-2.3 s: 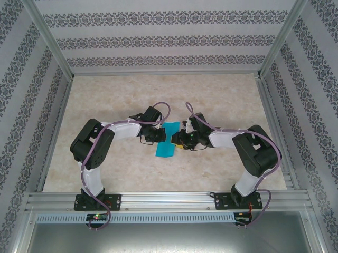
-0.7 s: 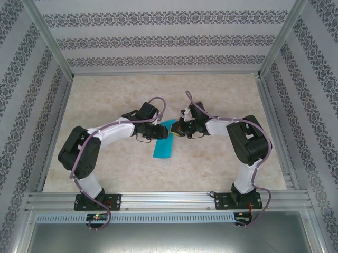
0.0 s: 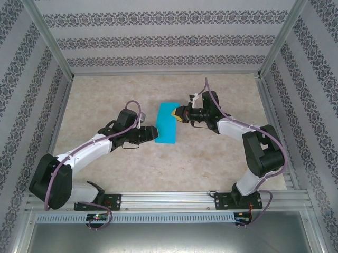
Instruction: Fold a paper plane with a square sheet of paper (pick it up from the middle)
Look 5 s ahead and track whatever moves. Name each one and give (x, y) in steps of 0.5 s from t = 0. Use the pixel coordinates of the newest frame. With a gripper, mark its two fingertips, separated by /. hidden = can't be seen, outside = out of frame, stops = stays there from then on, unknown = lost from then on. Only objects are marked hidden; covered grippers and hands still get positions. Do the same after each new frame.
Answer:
folded blue paper: (167, 123) (167, 119) (168, 121) (170, 127) (171, 133) (173, 135) stops
robot's left gripper: (149, 137)/(158, 135) (155, 135)/(160, 132) (155, 136)/(157, 135) (159, 138)/(159, 138) (165, 142)/(165, 142) (169, 142)/(169, 142) (172, 140)/(173, 140) (175, 140)/(175, 140) stops
robot's right gripper: (172, 114)/(172, 114) (173, 110)/(173, 110) (174, 113)/(174, 113) (174, 116)/(174, 117) (176, 126)/(177, 126) (179, 128)/(179, 128) (181, 130)/(181, 131) (181, 131)/(181, 131) (182, 128)/(186, 130) (188, 125)/(192, 126) (184, 129)/(186, 130)

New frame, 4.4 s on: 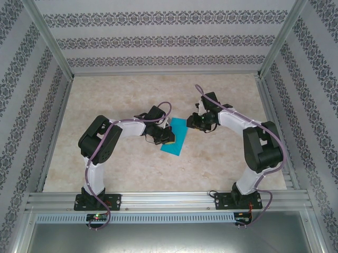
robot's left gripper: (174, 142)/(175, 142) (175, 142)/(175, 141) (177, 139)/(177, 138) (177, 139)/(178, 139) (177, 139)/(178, 139) (176, 140)/(177, 140) (177, 140)/(177, 140) (177, 140)/(177, 140) (177, 140)/(178, 140) (177, 140)/(181, 138) (178, 139)/(182, 138)
robot's right gripper: (188, 126)/(193, 127) (185, 129)/(186, 130) stops

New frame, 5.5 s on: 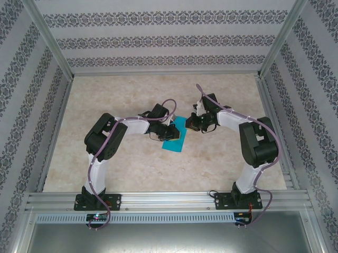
robot's left gripper: (178, 139)/(180, 138) (178, 139)/(179, 138) (178, 139)/(179, 138) (178, 139)/(179, 138) (174, 137)/(175, 137) stops
robot's right gripper: (185, 127)/(186, 127) (183, 136)/(183, 136) (182, 137)/(182, 137) (183, 138)/(183, 138) (183, 138)/(183, 138) (183, 138)/(183, 138) (184, 137)/(184, 137) (182, 134)/(183, 134) (177, 141)/(177, 141) (180, 145)/(180, 145) (181, 145)/(181, 145)

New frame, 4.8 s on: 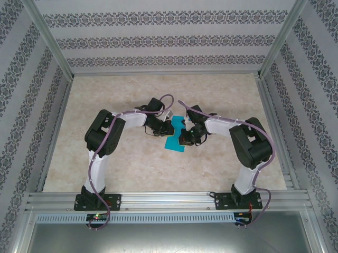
robot's right gripper: (180, 144)/(181, 144) (181, 145)/(181, 145) (176, 143)/(176, 143) (177, 146)/(177, 146) (180, 148)/(180, 148) (182, 150)/(182, 150) (183, 151)/(183, 151) (177, 141)/(177, 141) (181, 147)/(181, 147) (184, 152)/(184, 152) (175, 141)/(175, 141)

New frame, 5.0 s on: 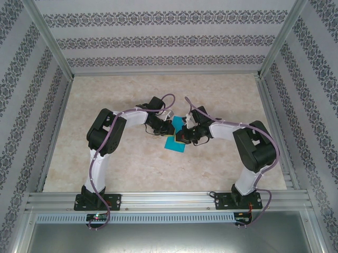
robot's left gripper: (173, 136)/(174, 136) (173, 136)/(174, 136) (171, 135)/(172, 135) (166, 128)/(167, 128) (177, 134)/(178, 134) (177, 139)/(178, 139) (177, 139)/(178, 139) (177, 139)/(178, 139) (176, 137)/(178, 136) (171, 135)/(177, 135) (165, 138)/(174, 137)
robot's right gripper: (175, 141)/(175, 141) (177, 145)/(177, 145) (180, 147)/(180, 147) (180, 149)/(180, 149) (180, 149)/(180, 149) (180, 150)/(180, 150) (186, 153)/(186, 153) (186, 142)/(188, 143) (184, 135)/(188, 136) (183, 135)/(186, 136) (181, 138)/(182, 138)

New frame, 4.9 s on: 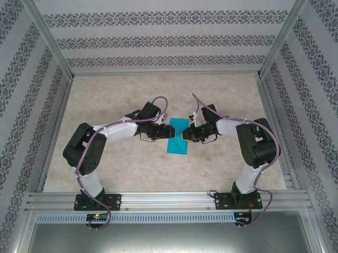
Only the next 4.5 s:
folded blue paper: (178, 136) (177, 135) (177, 131) (177, 131) (177, 131) (177, 131) (178, 130) (178, 128) (178, 126) (180, 125)
robot's left gripper: (165, 137)/(174, 136) (168, 134)/(176, 131) (172, 131)/(179, 126) (177, 128)/(182, 123) (178, 129)/(182, 126) (178, 131)/(180, 130) (179, 129)/(180, 129) (181, 127)/(181, 126) stops
robot's right gripper: (181, 138)/(183, 139) (180, 135)/(180, 135) (181, 129)/(181, 129) (182, 128)/(182, 128) (182, 129)/(182, 129) (182, 129)/(183, 130) (187, 127)/(190, 131) (185, 134)/(188, 139) (182, 129)/(184, 134) (183, 130)/(184, 134)

